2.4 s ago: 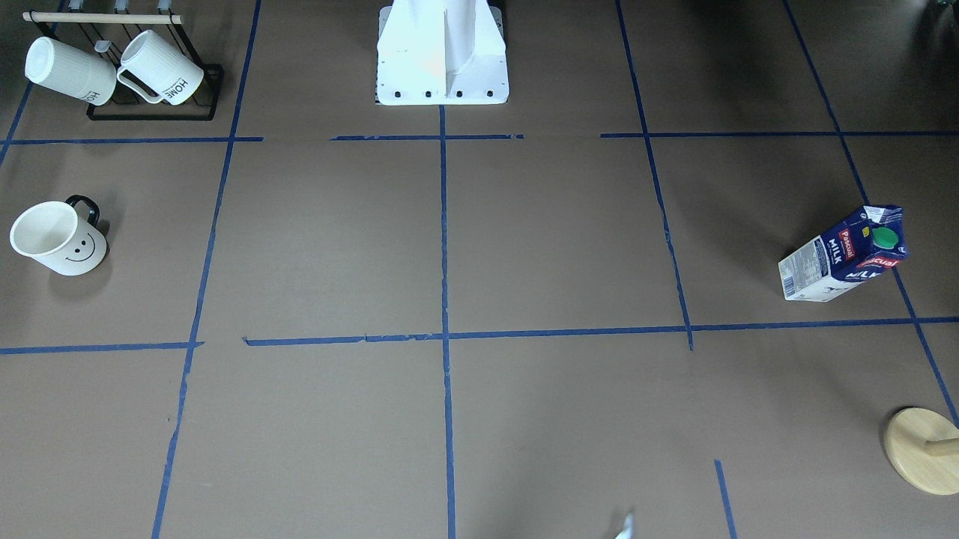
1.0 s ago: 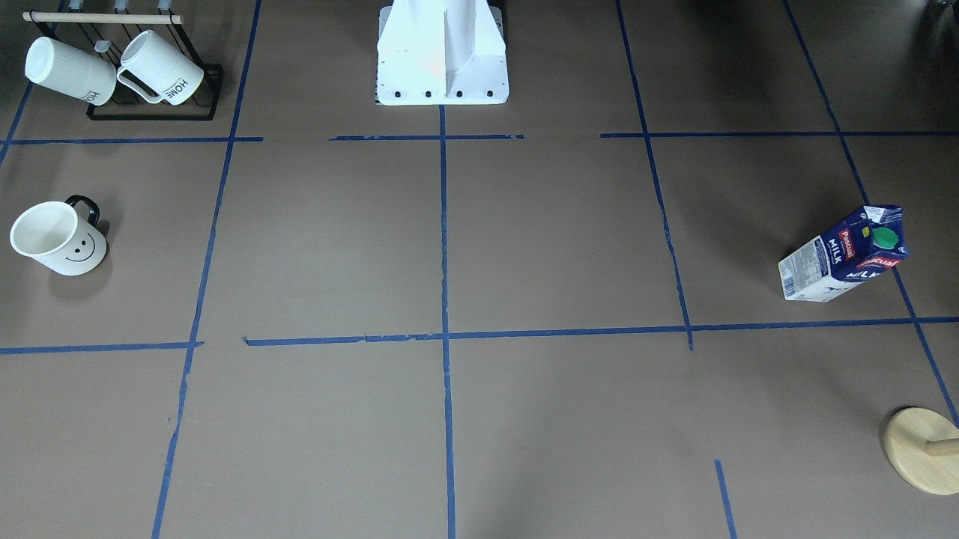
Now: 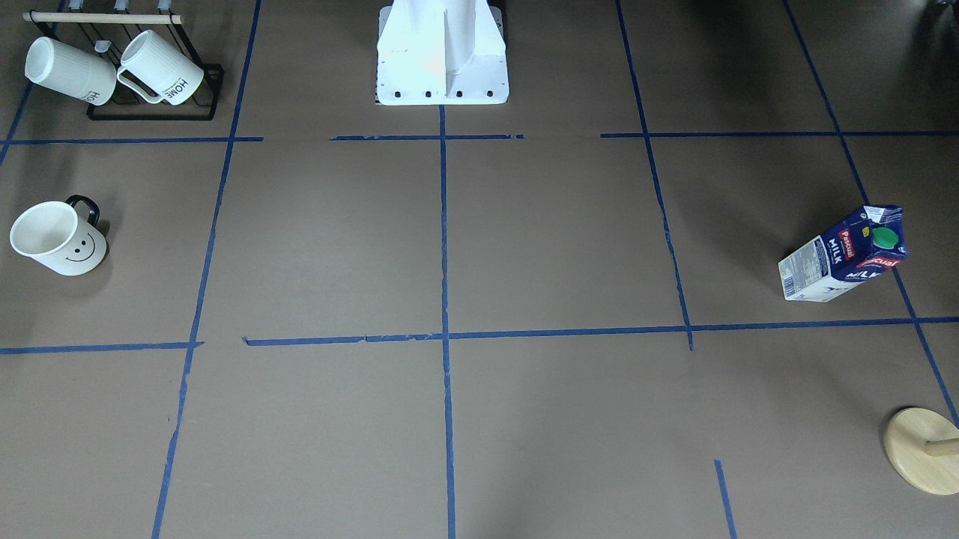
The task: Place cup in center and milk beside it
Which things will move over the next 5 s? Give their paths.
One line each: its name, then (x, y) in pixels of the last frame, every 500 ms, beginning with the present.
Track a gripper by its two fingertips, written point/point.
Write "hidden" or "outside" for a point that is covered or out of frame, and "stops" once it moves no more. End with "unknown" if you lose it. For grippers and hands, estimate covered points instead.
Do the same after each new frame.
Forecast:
white smiley mug with black handle: (60, 237) (60, 237) (60, 237) (95, 227) (142, 215) (235, 228) (338, 246) (410, 259) stops
robot's left gripper: outside outside outside outside outside outside outside outside outside outside/(937, 145) (942, 211)/(878, 206)
robot's right gripper: outside (23, 225)/outside (49, 231)/(0, 237) (45, 240)/(20, 242) (88, 226)/(85, 227) (279, 223)/(275, 224) (369, 249)/(365, 250) (388, 262)/(384, 262) (407, 251)/(370, 253) (313, 221)/(258, 227) (269, 214)/(214, 221)

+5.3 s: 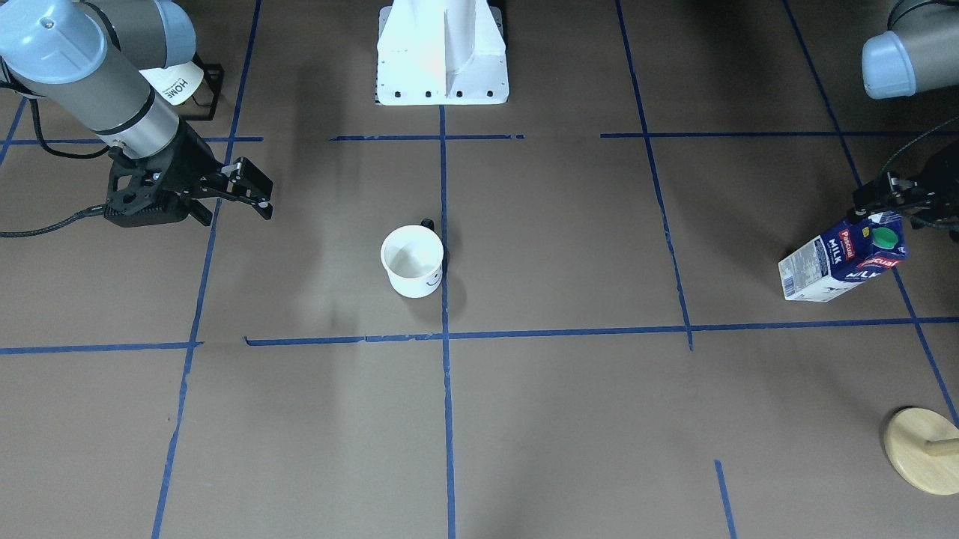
blue and white milk carton: (844, 255) (844, 255) (825, 250) (770, 235) (697, 228) (595, 233) (493, 239) (475, 242) stops
robot's left gripper: (928, 224)/(866, 220) (916, 239)/(855, 234) (906, 245)/(854, 241) (876, 232)/(849, 231) (696, 194)/(670, 194) (561, 219)/(534, 221) (505, 222)/(479, 223) (489, 229)/(464, 230) (494, 226)/(457, 228) (534, 190)/(470, 191) (672, 156)/(605, 149)
robot's right gripper: (268, 215)/(213, 222) (270, 217)/(215, 223) (274, 217)/(219, 223) (276, 217)/(222, 224) (256, 218)/(201, 225) (238, 218)/(182, 225) (238, 216)/(182, 223) (238, 217)/(182, 224) (238, 218)/(182, 224) (237, 219)/(181, 226) (194, 225)/(136, 233)

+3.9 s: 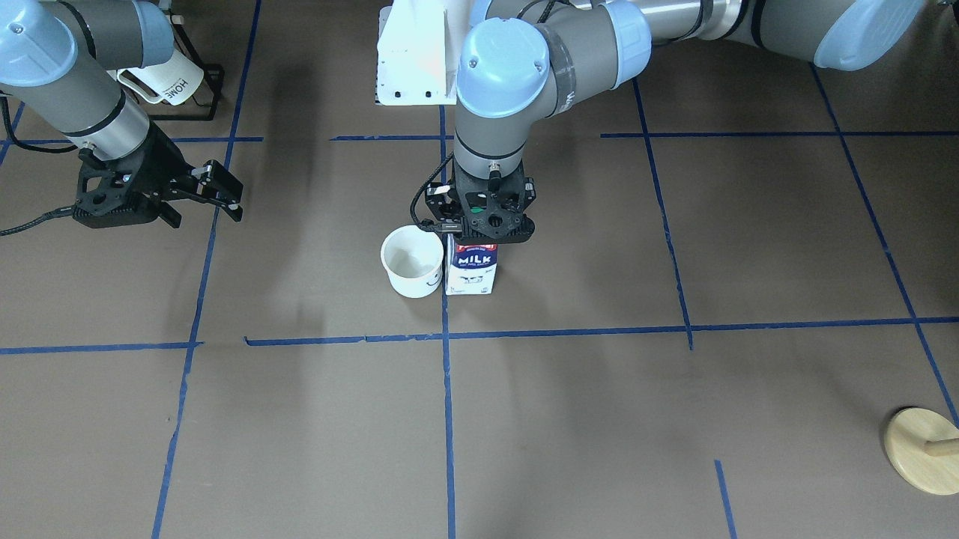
robot's left gripper: (490, 228)/(462, 230) (520, 200)/(457, 202) (638, 161)/(572, 156) (812, 146)/(741, 136) (947, 140)/(871, 128) outside/(930, 130) outside/(930, 129) outside/(931, 127) outside/(932, 129) outside/(951, 135) outside
robot's right gripper: (238, 218)/(182, 224) (238, 218)/(182, 225) (210, 223)/(153, 231) (92, 221)/(30, 232) outside outside outside stops

